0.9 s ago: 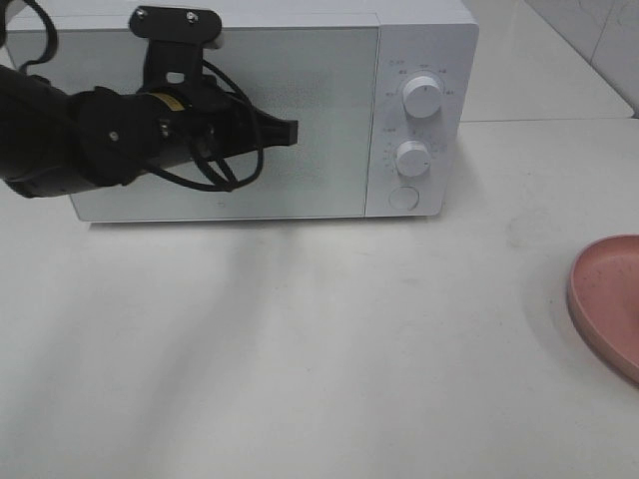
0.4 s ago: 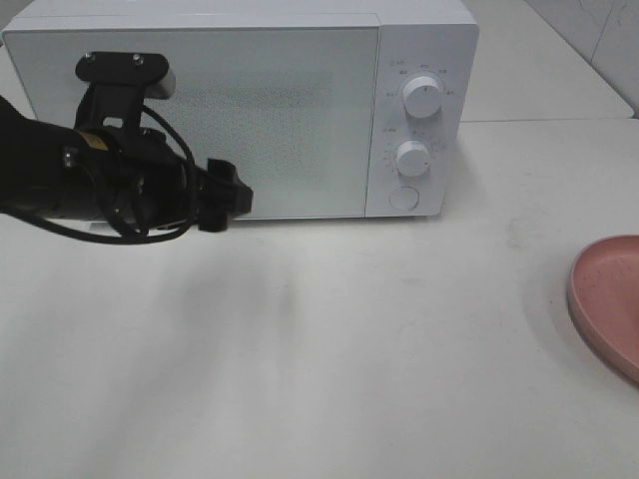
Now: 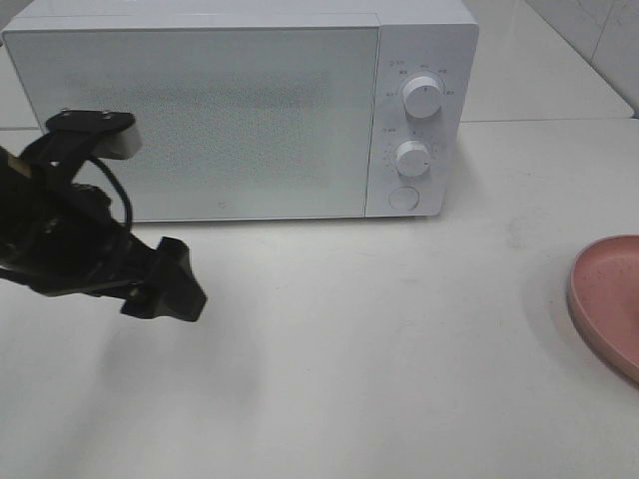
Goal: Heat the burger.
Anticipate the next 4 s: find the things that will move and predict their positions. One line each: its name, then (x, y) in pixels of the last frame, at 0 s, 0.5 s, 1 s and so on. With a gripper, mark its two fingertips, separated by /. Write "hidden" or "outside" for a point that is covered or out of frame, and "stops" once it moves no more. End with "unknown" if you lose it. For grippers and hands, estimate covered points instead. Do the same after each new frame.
black robot gripper: (197, 314)/(205, 301) (1, 306)/(4, 299) outside outside outside outside outside outside outside

